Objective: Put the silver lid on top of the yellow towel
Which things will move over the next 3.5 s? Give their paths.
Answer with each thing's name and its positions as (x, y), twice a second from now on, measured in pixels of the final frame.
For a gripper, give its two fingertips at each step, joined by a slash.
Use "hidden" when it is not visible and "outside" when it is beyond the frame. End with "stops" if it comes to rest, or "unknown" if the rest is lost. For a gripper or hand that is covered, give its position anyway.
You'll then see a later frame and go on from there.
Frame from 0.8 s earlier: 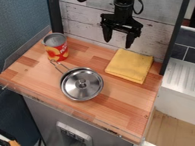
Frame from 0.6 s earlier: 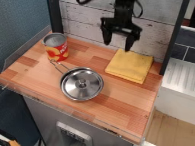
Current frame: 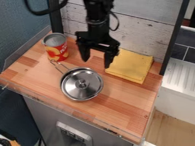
silver lid: (82, 85) (82, 85) (81, 85) (82, 80) (103, 55) (123, 58) (126, 66) (128, 69)
black robot gripper: (85, 61)/(107, 68) (80, 74)/(97, 80) (76, 82)/(88, 87) (79, 78)/(86, 80) (99, 51)/(107, 52) (119, 55)/(127, 57) (122, 62)/(130, 64) (124, 65)/(134, 68)

